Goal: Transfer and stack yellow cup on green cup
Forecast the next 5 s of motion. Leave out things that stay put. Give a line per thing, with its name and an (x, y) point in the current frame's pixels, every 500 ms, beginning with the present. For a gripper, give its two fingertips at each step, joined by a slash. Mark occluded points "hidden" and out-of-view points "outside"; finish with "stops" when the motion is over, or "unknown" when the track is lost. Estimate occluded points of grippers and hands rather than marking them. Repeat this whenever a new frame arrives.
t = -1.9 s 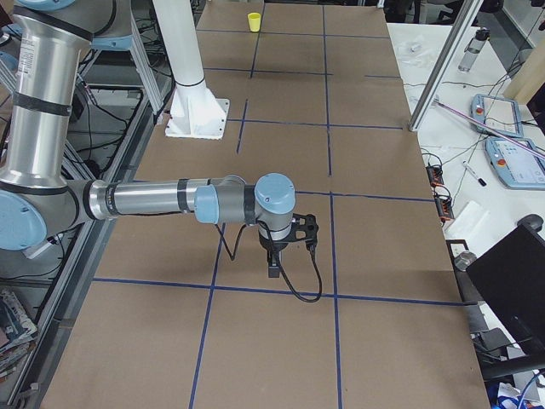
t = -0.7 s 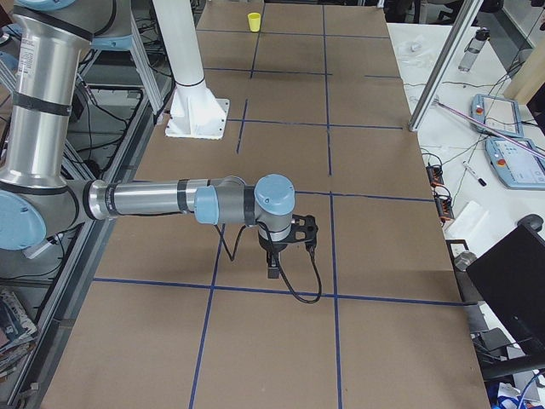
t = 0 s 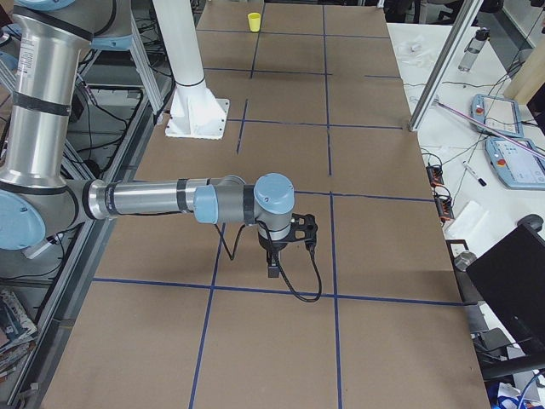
robot's left gripper: outside outside (278, 0)/(284, 6) (277, 8)/(284, 17) (277, 13)/(285, 23) (275, 18)/(285, 27) (268, 19)/(280, 27) (257, 18)/(271, 24) (248, 18)/(262, 20) (248, 23)/(262, 25) (247, 24)/(260, 25)
robot's right gripper: (273, 243)/(273, 272) (273, 240)/(273, 268) (273, 236)/(273, 265) (273, 231)/(273, 260) (273, 227)/(273, 256) (274, 224)/(278, 252) (274, 227)/(279, 256) (272, 230)/(276, 258) (271, 232)/(276, 261) stops

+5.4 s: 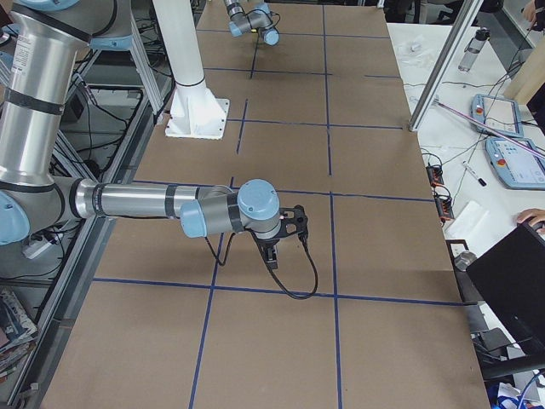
yellow cup: hidden hidden hidden hidden hidden hidden hidden hidden (309, 19) (323, 34) (336, 46)
robot's left gripper: (245, 24)/(259, 26) (245, 25)/(258, 25) (244, 24)/(257, 24) (244, 24)/(257, 24) (243, 24)/(255, 23) (243, 19)/(252, 19) (250, 10)/(260, 11) (278, 8)/(288, 11) (303, 19)/(311, 24) (321, 30)/(329, 37) (332, 49)/(336, 57)
robot's right gripper: (269, 233)/(273, 261) (269, 233)/(273, 261) (270, 232)/(274, 260) (270, 230)/(275, 258) (271, 227)/(276, 255) (271, 226)/(276, 254) (272, 225)/(277, 254) (272, 225)/(277, 254) (272, 226)/(277, 255) (278, 222)/(284, 250) (288, 209)/(298, 235)

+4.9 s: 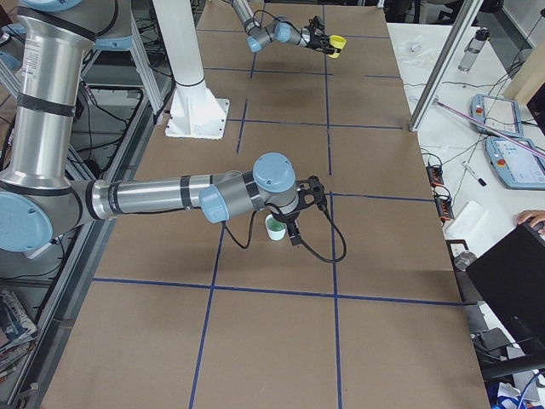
yellow cup: (336, 46) hidden hidden hidden (301, 90) stops
robot's left gripper: (332, 44)/(336, 51) (328, 72)/(326, 80) (320, 83)/(312, 90) (313, 89)/(301, 94) (309, 92)/(297, 96) (306, 93)/(293, 98) stops
robot's right gripper: (286, 212)/(295, 239) (295, 191)/(308, 216) (311, 154)/(323, 177) (314, 116)/(321, 136) (308, 96)/(312, 115) (307, 83)/(309, 101) (309, 82)/(311, 99) (306, 83)/(308, 100) (302, 85)/(305, 102) (299, 89)/(302, 102) (299, 93)/(301, 100)

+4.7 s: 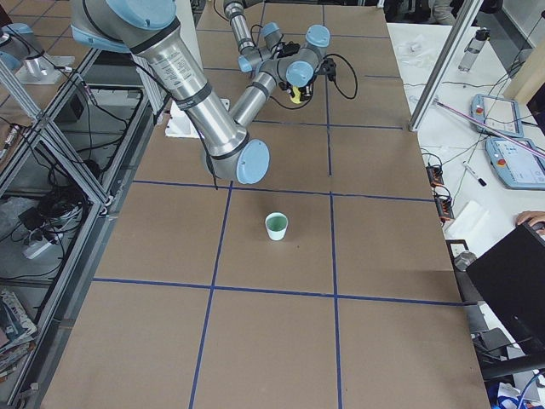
yellow cup: (298, 90) (298, 90) (305, 92) (313, 101) (316, 130) (309, 161) (295, 193) (290, 202) (286, 208) (282, 214) (280, 216)
robot's right gripper: (299, 92)/(301, 101) (300, 96)/(300, 98) (302, 96)/(302, 97) (312, 103)/(312, 104) (316, 132)/(315, 133) (305, 170)/(305, 170) (289, 202)/(289, 202) (282, 210)/(282, 210) (279, 216)/(279, 216) (276, 219)/(276, 219) (275, 220)/(274, 221)

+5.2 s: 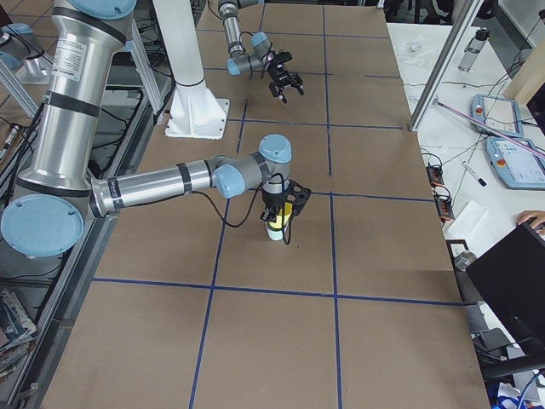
robot's left gripper: (299, 96)/(284, 103) (299, 95)/(284, 103) (299, 95)/(284, 102) (313, 91)/(300, 100) (334, 81)/(324, 91) (342, 62)/(337, 73) (344, 29)/(341, 40) outside/(340, 7) outside outside outside
robot's right gripper: (274, 220)/(274, 221) (273, 220)/(272, 221) (276, 214)/(268, 226) (283, 197)/(271, 217) (289, 197)/(280, 218) (290, 213)/(285, 237) (288, 233)/(287, 259) (288, 234)/(287, 260) (285, 238)/(285, 265) (277, 244)/(275, 272) (273, 246)/(271, 273)

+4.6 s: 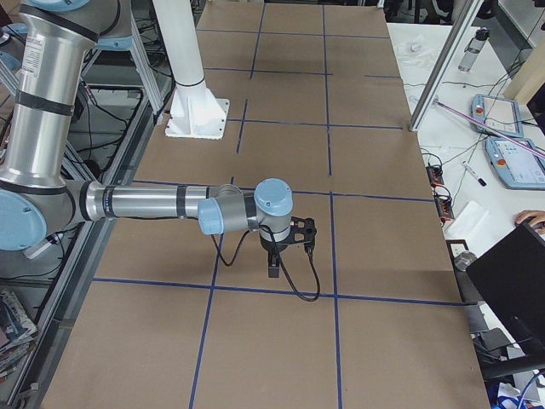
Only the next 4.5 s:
robot's right gripper: (276, 245)/(275, 272) (272, 246)/(270, 273) (266, 247)/(265, 275) (261, 244)/(261, 272) (257, 235)/(258, 263) (270, 230)/(272, 258) (271, 233)/(273, 260) (269, 239)/(270, 267) stops

